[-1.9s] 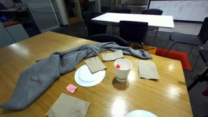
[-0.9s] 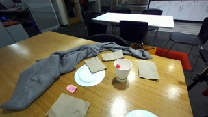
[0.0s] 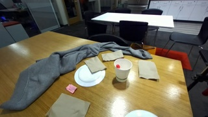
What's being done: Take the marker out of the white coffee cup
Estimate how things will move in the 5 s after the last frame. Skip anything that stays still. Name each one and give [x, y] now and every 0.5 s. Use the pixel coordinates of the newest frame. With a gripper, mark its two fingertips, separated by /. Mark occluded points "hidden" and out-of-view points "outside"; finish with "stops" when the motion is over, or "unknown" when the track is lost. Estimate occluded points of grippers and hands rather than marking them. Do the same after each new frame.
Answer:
gripper: outside [155, 10]/[162, 21] [143, 31]/[151, 43] [137, 45]/[147, 57] [136, 46]/[146, 58] [133, 48]/[143, 60] [126, 51]/[135, 63] [122, 55]/[131, 66] [122, 57]/[128, 64] [120, 59]/[124, 64] [118, 62]/[123, 68]

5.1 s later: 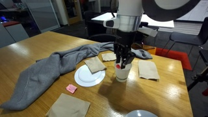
white marker with red cap: [121, 72] [121, 73] [121, 71] [125, 61] [130, 50] [147, 39] [156, 37] [156, 42] [155, 45] [152, 48] [146, 53]
gripper: [118, 63]/[123, 68] [117, 66]/[121, 70] [118, 69]/[120, 71] [120, 64]/[123, 67] [125, 44]/[128, 47] [145, 30]/[147, 32] [151, 31]/[152, 33] [152, 40]/[153, 41] [150, 41]/[151, 43] [148, 44]/[148, 46] [143, 50]/[143, 52]

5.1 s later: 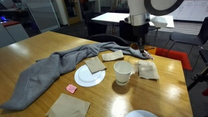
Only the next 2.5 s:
white marker with red cap: [146, 53] [142, 57] [139, 59] [137, 60] stops
gripper: [142, 50]/[142, 52] [139, 54]/[139, 56] [136, 53]/[137, 58] [134, 43]/[135, 52] [137, 31]/[139, 40] [140, 16]/[143, 25]

